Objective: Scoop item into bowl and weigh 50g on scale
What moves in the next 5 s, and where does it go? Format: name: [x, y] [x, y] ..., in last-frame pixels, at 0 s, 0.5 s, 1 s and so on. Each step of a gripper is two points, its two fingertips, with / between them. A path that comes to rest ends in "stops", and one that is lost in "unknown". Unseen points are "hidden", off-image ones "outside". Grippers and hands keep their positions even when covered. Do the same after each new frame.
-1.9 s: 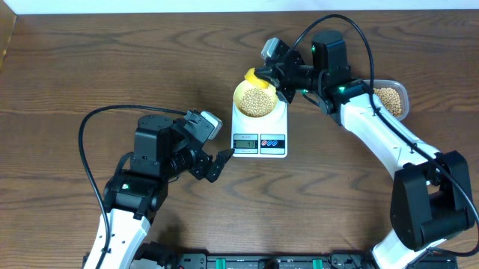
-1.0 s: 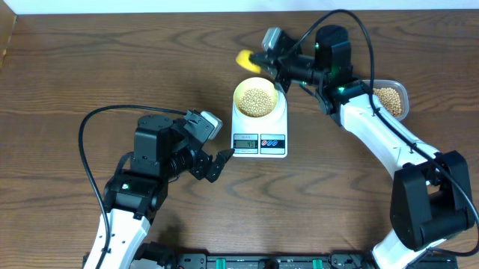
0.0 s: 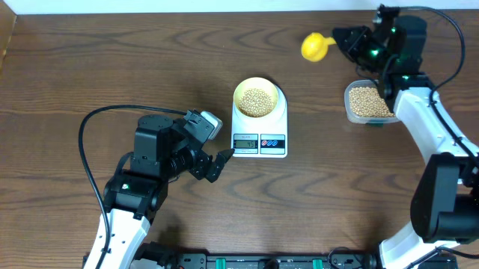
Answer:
yellow plastic scoop: [319, 46] [358, 71] [376, 94] [382, 97] [374, 102] [368, 99] [364, 98] [365, 100] [370, 100] [379, 94] [382, 90]
robot's right gripper: [334, 32]/[334, 32] [381, 54]/[381, 54] [392, 82]/[392, 82] [380, 76]/[380, 76] [375, 84]/[375, 84] [373, 78]/[373, 78] [364, 79]/[364, 79] [370, 85]/[370, 85] [379, 86]/[379, 86] [389, 80]/[389, 80] [394, 76]/[394, 76]

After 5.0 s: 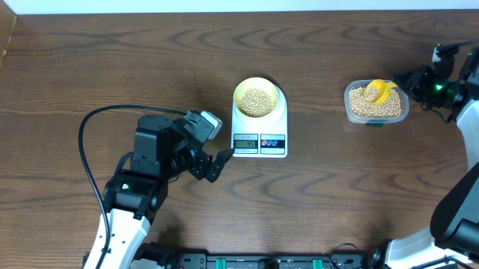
yellow plastic scoop: [382, 90] [364, 80] [325, 71] [291, 70] [272, 75] [267, 77] [266, 76] [265, 78] stops
robot's right gripper: [394, 76]/[394, 76] [381, 66]/[381, 66] [338, 55]/[338, 55] [299, 53]/[299, 53] [274, 62]/[274, 62] [271, 63]/[271, 63] [268, 65]/[268, 65] stops

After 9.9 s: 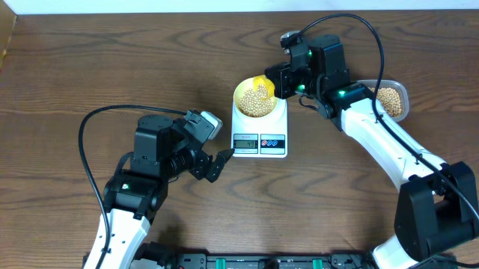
yellow plastic scoop: [266, 85] [266, 87] [266, 88] [266, 89] [266, 89] [266, 89] [267, 89] [270, 88] [272, 86] [290, 78] [316, 77]
robot's right gripper: [267, 72]/[267, 72] [266, 75]/[266, 75] [266, 75]/[266, 75] [266, 77]/[266, 77] [267, 76]/[267, 76] [267, 76]/[267, 76] [276, 72]/[276, 72] [278, 72]/[278, 72] [280, 70]/[280, 70] [296, 61]/[296, 61] [332, 61]/[332, 61]

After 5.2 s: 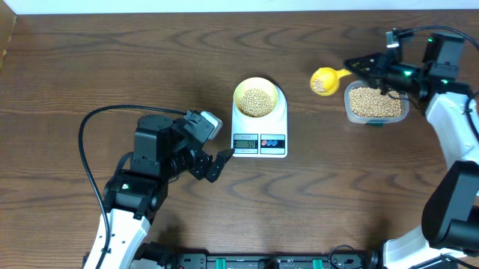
yellow plastic scoop: [329, 80] [366, 82] [403, 82] [411, 79] [398, 82] [396, 85] [392, 97] [398, 103] [392, 102] [394, 99] [395, 97]
robot's right gripper: [346, 64]/[346, 64] [388, 68]/[388, 68] [422, 71]/[422, 71] [421, 72]/[421, 72] [407, 79]/[407, 79] [404, 83]/[404, 83] [403, 84]/[403, 84] [410, 88]/[410, 88] [398, 86]/[406, 89] [394, 84]/[417, 94] [394, 84]/[418, 95]

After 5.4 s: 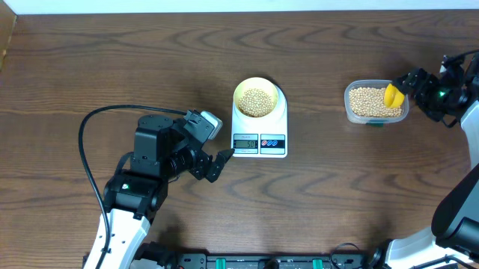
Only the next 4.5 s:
robot's right gripper: [395, 80]/[416, 99] [396, 93]/[422, 113] [420, 99]/[444, 122] [410, 93]/[431, 109] [385, 99]/[417, 104] [384, 101]/[428, 102] [394, 107]/[443, 110] stops

